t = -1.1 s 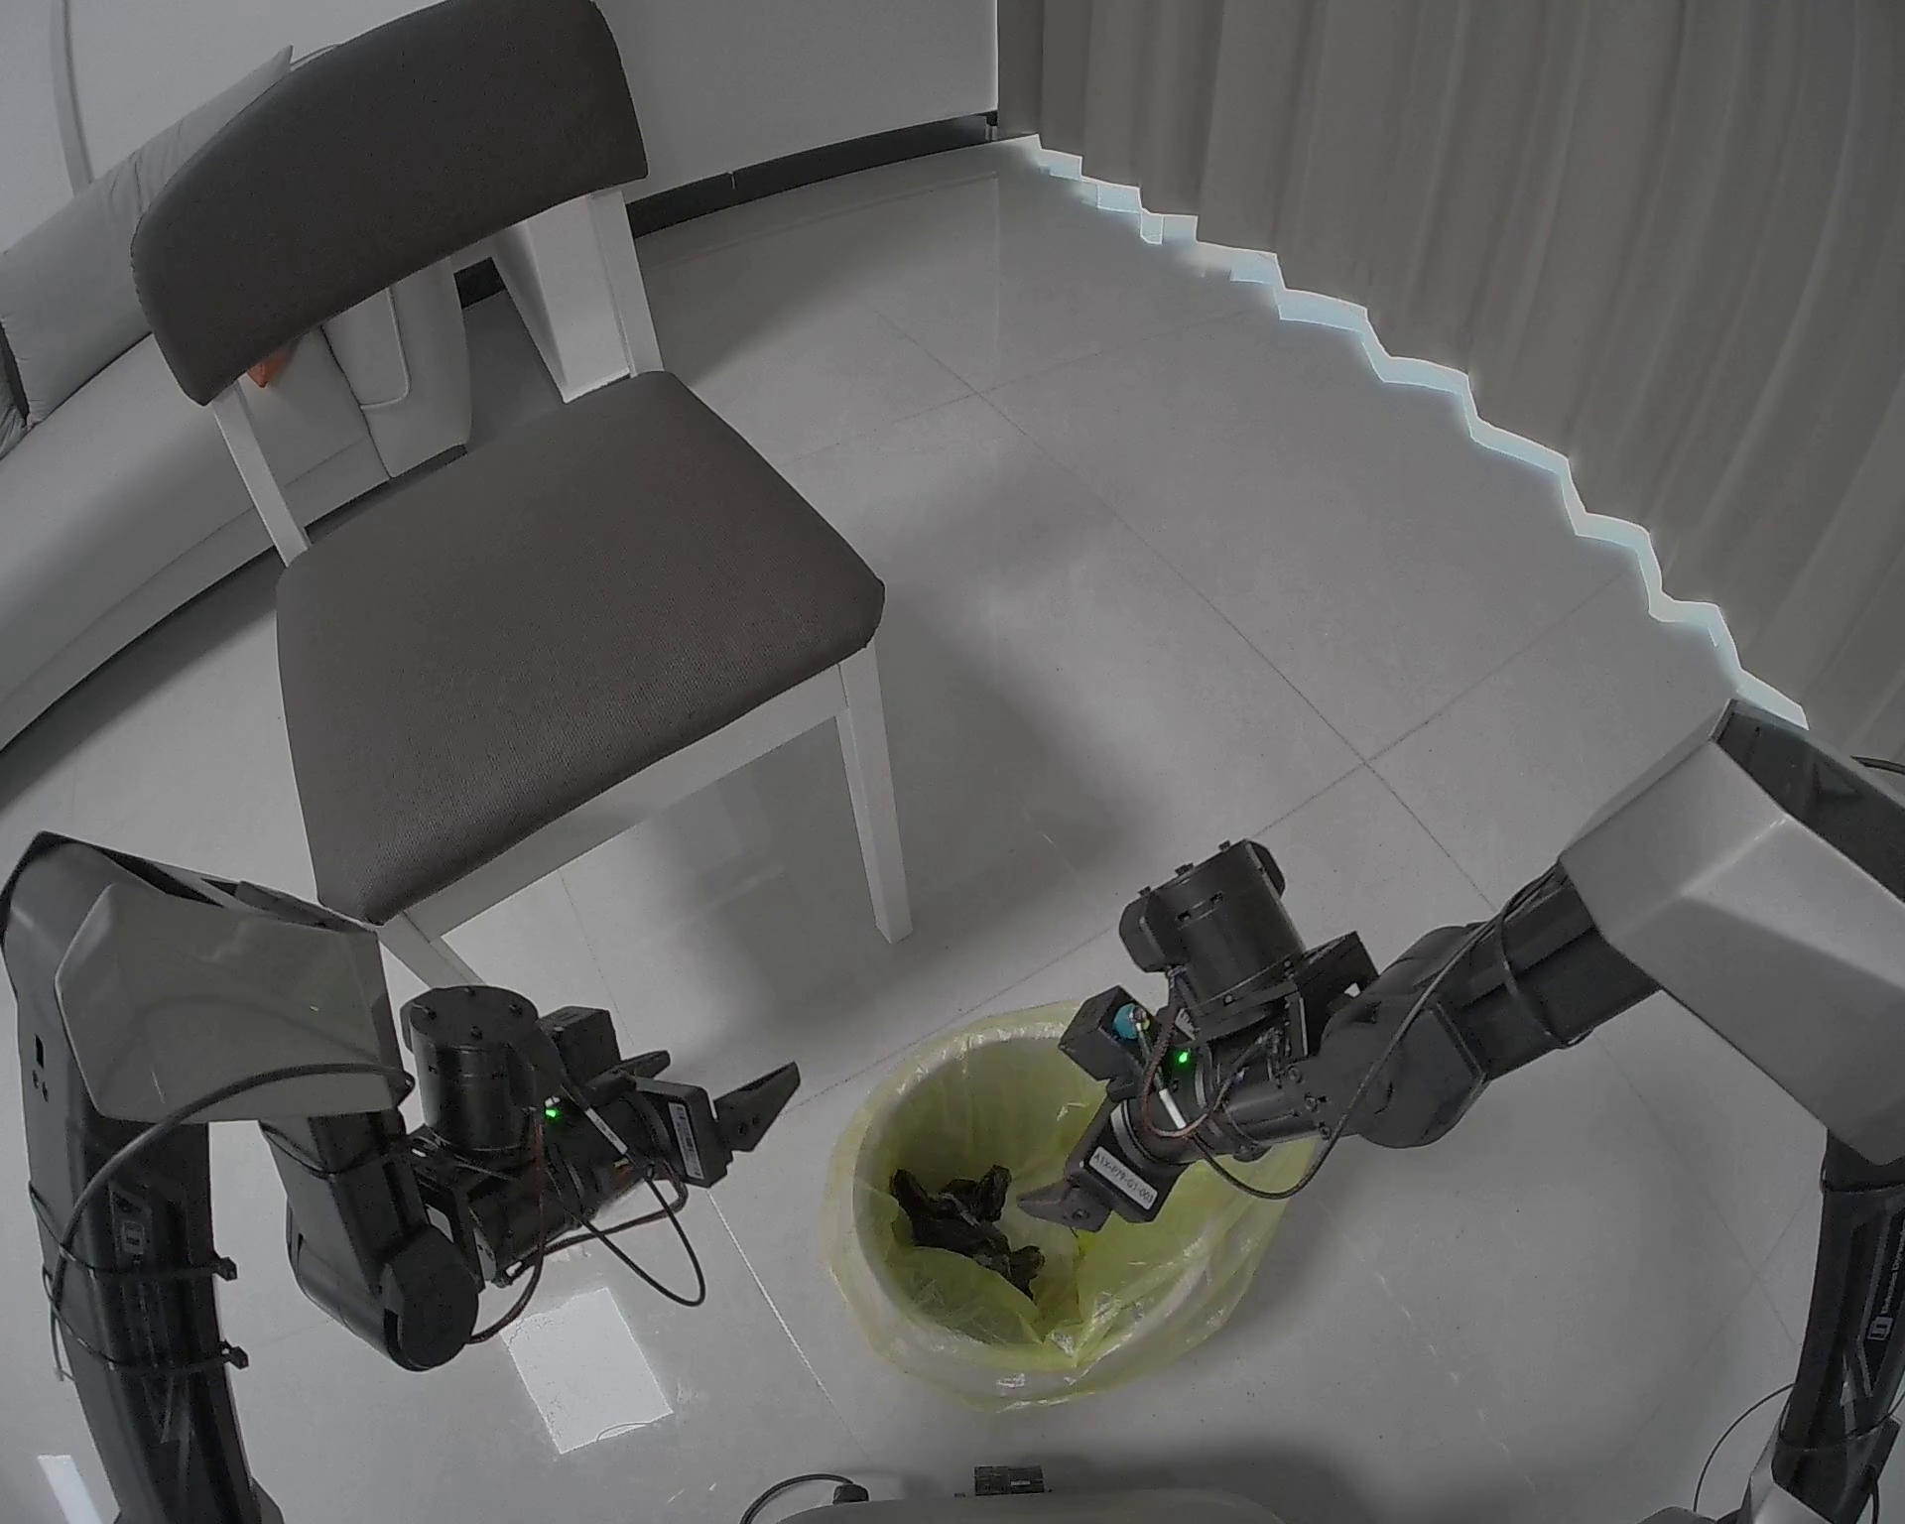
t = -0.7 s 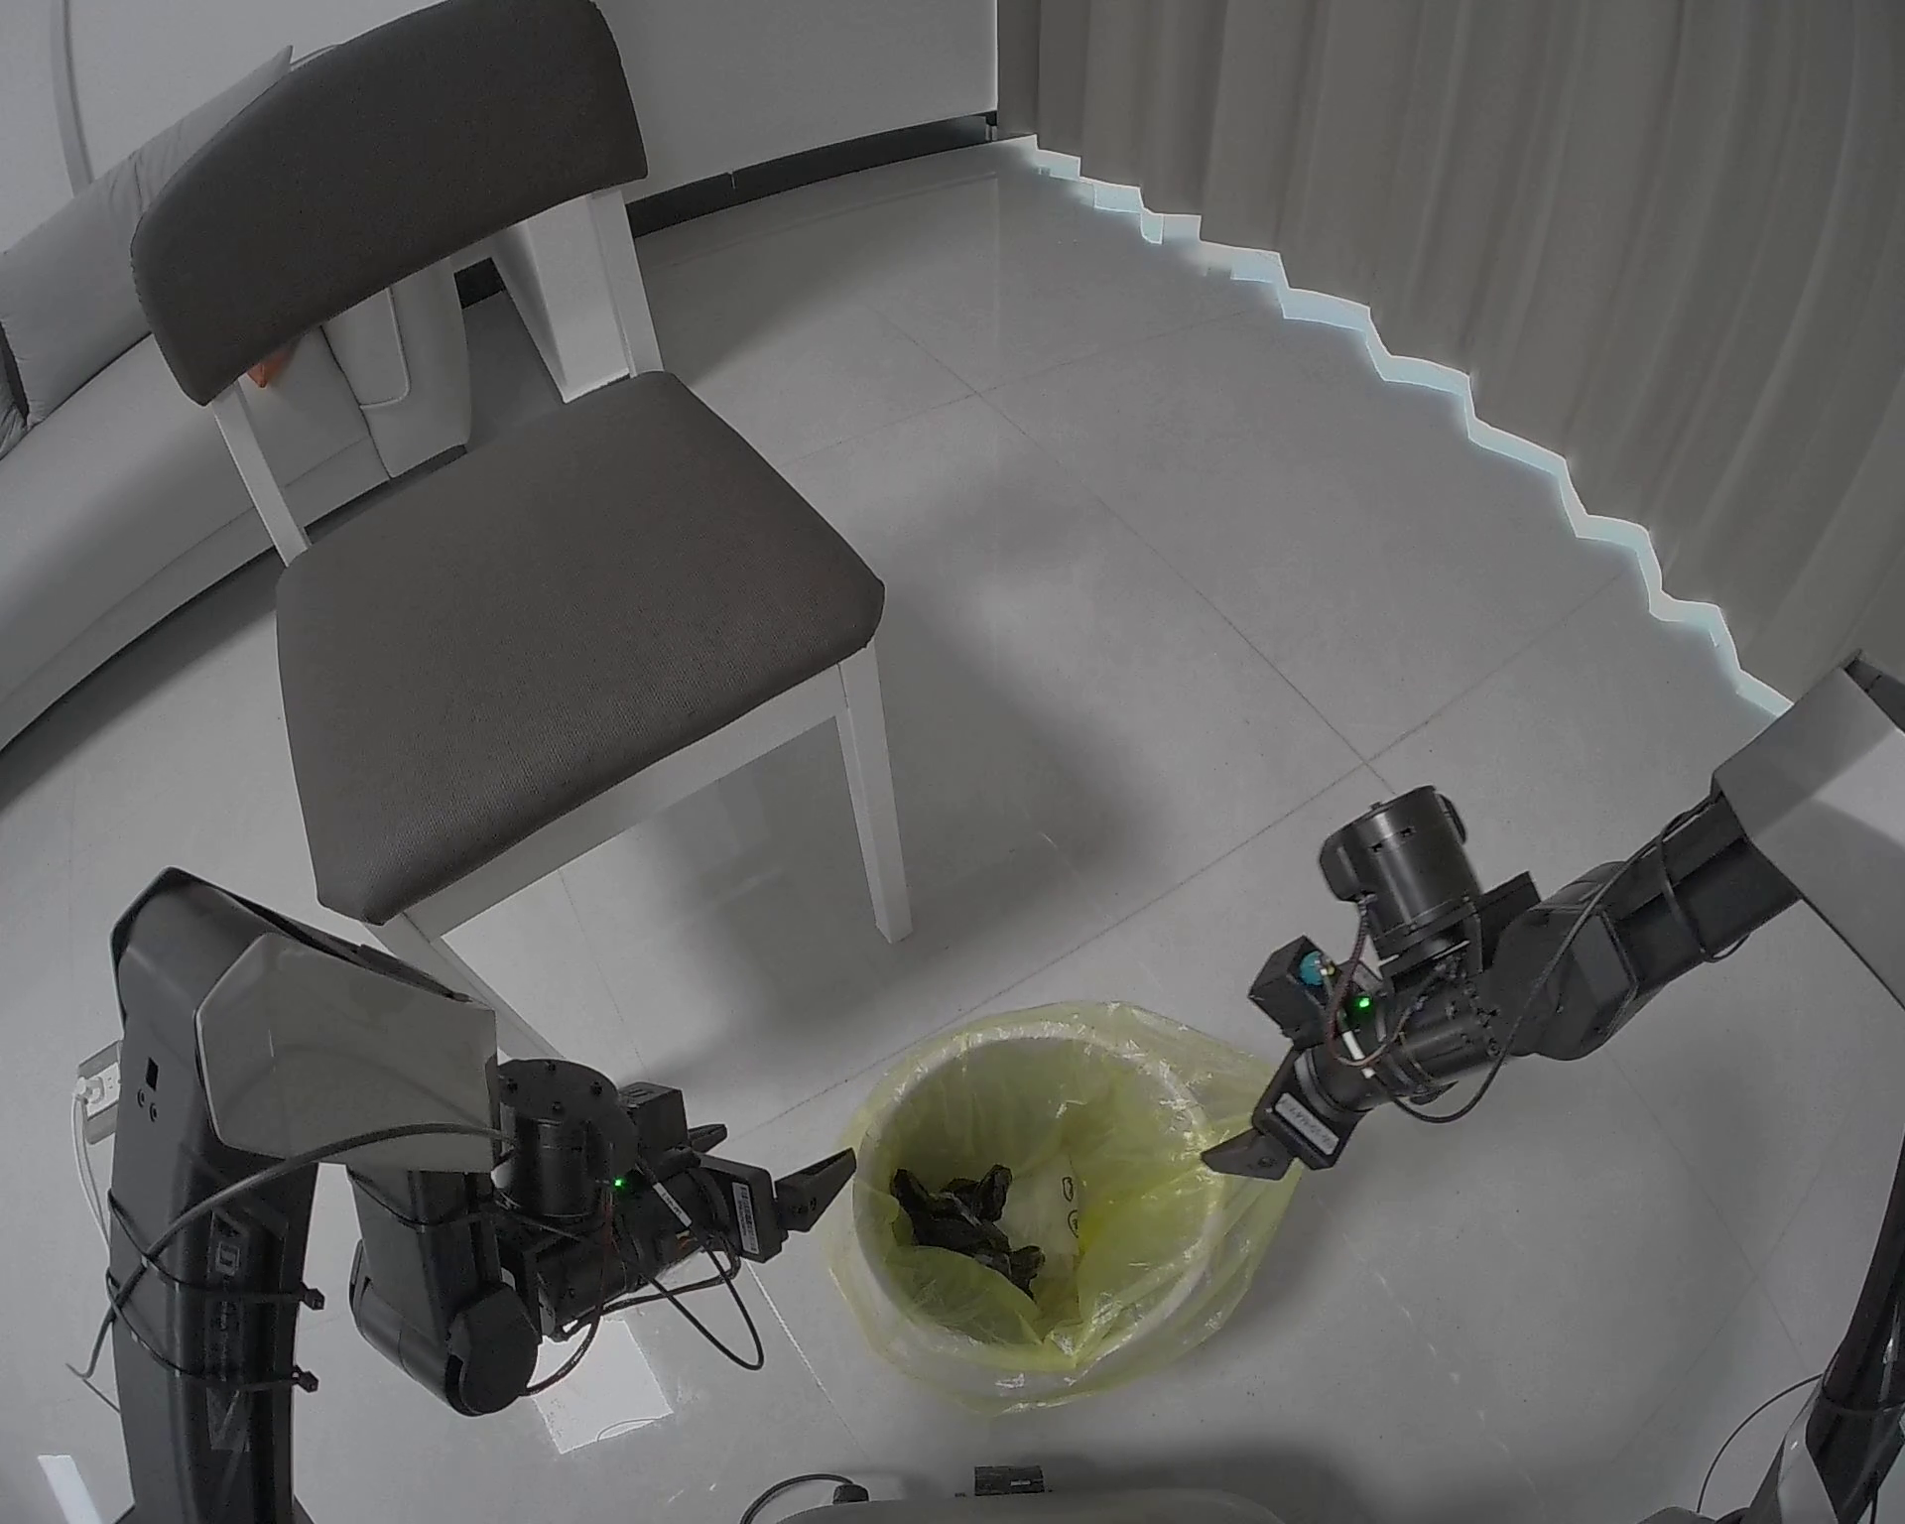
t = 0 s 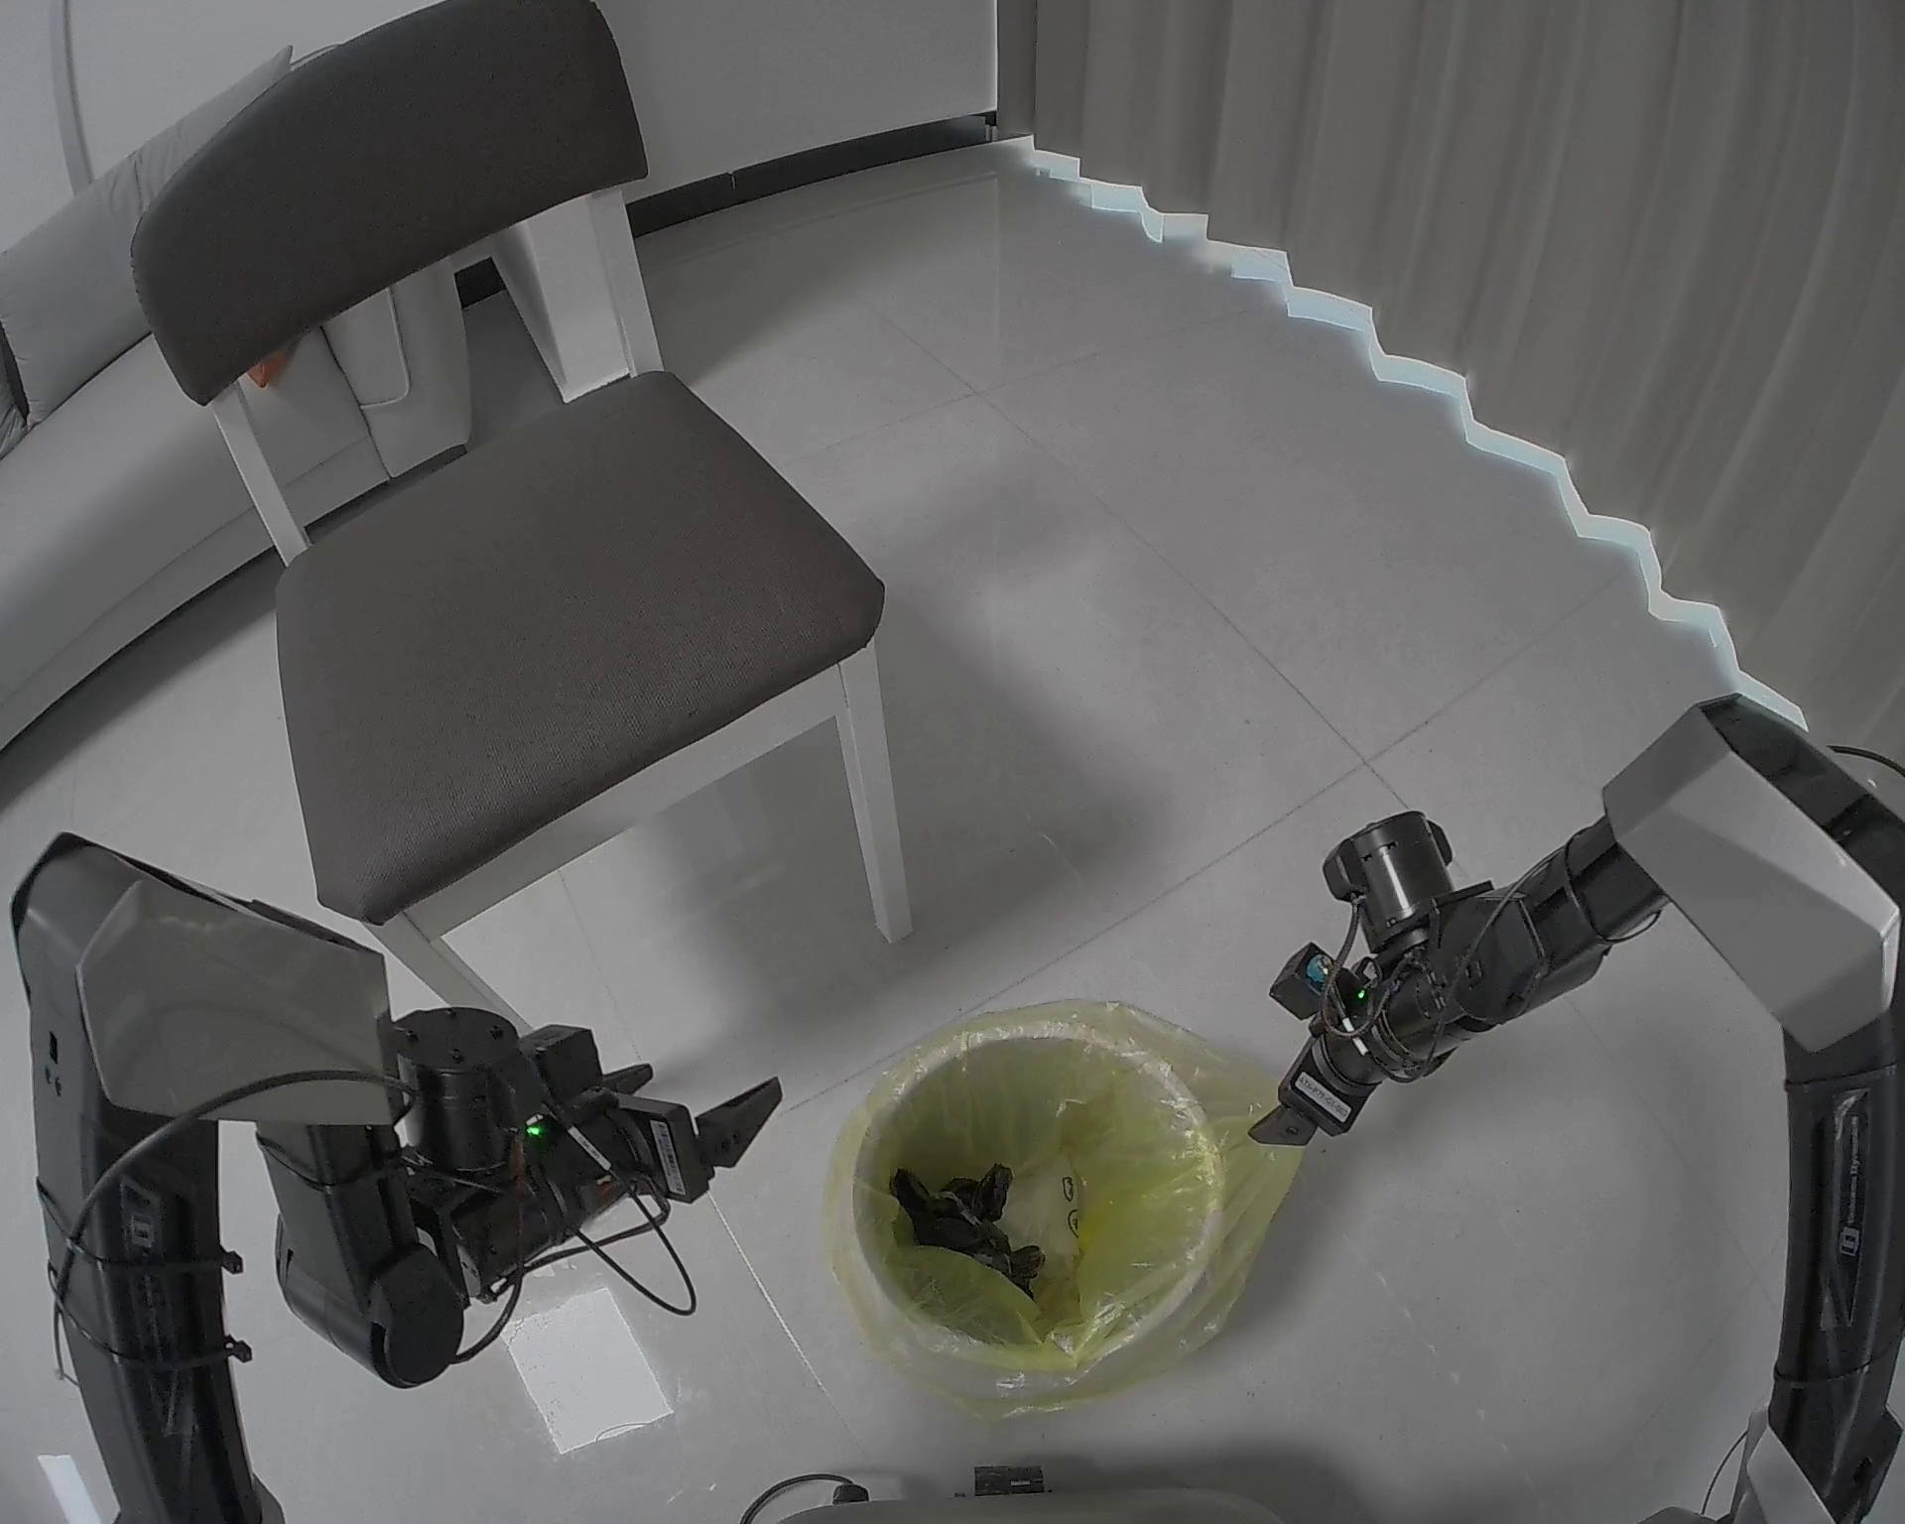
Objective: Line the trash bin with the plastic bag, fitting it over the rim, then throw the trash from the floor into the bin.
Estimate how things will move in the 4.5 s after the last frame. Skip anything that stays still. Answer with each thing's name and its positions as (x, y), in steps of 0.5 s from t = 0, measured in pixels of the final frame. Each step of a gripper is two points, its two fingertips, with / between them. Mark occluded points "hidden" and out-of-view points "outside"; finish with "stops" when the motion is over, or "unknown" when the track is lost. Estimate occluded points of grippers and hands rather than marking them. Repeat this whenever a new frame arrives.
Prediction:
robot's left gripper: (656, 1080)/(779, 1100) (597, 1041)/(720, 1055) (577, 1040)/(698, 1051) (554, 1010)/(671, 1013) (365, 884)/(476, 883) (208, 994)/(310, 1024) (120, 1195)/(237, 1299) (100, 1274)/(238, 1350) stops
robot's right gripper: (1257, 1125)/(1325, 1023) (1206, 1101)/(1266, 1003) (1252, 1121)/(1311, 1023) (1393, 938)/(1471, 840) (1602, 812)/(1702, 733) (1741, 858)/(1813, 790) (1892, 1133)/outside (1819, 1256)/(1900, 1189) (1763, 1336)/(1856, 1220) (1804, 1269)/outside

